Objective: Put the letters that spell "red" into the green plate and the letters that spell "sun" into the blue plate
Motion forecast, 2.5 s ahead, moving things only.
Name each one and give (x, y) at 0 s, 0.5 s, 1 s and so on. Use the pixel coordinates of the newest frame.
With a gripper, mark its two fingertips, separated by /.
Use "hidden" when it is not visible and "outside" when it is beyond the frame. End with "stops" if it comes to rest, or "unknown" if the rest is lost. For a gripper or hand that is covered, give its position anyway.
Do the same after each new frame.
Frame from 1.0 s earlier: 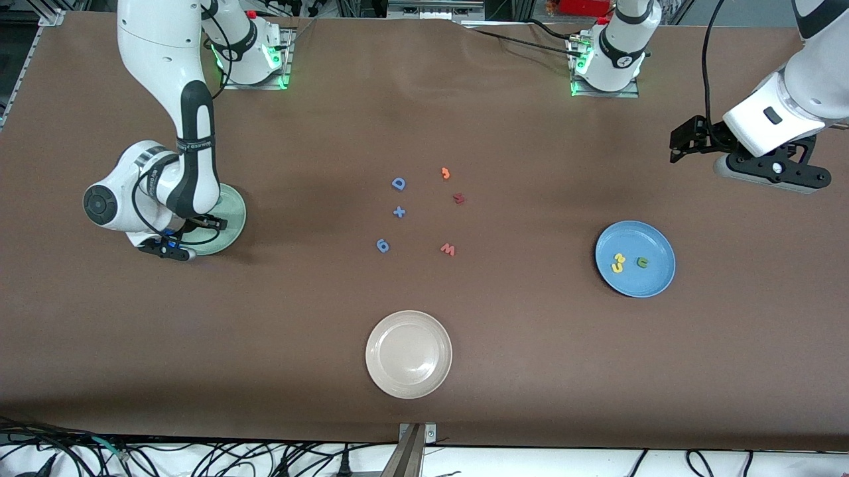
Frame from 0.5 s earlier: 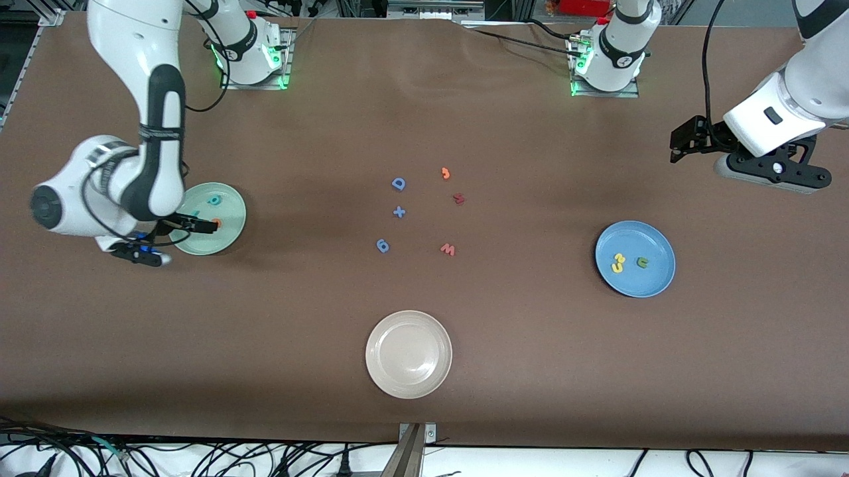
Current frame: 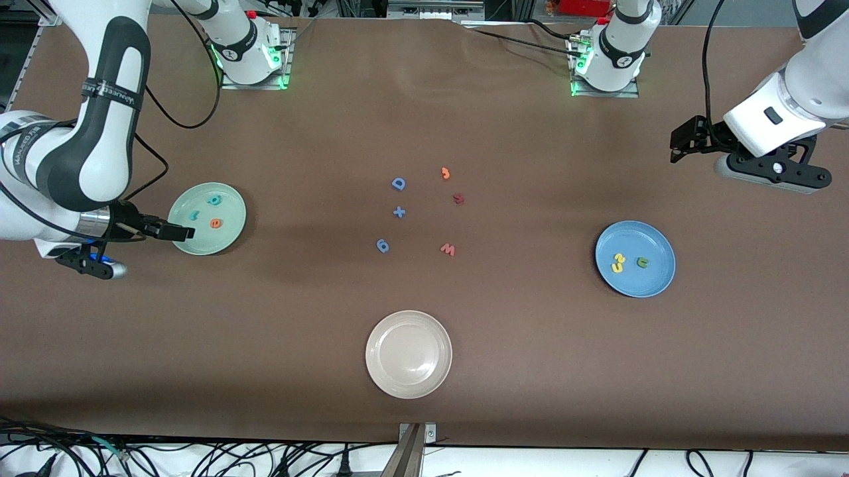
robot's right gripper: (158, 221)/(191, 232) (160, 228)/(198, 242) (116, 229)/(161, 241) (55, 218)/(102, 227) (51, 215)/(100, 220) (26, 196)/(79, 201)

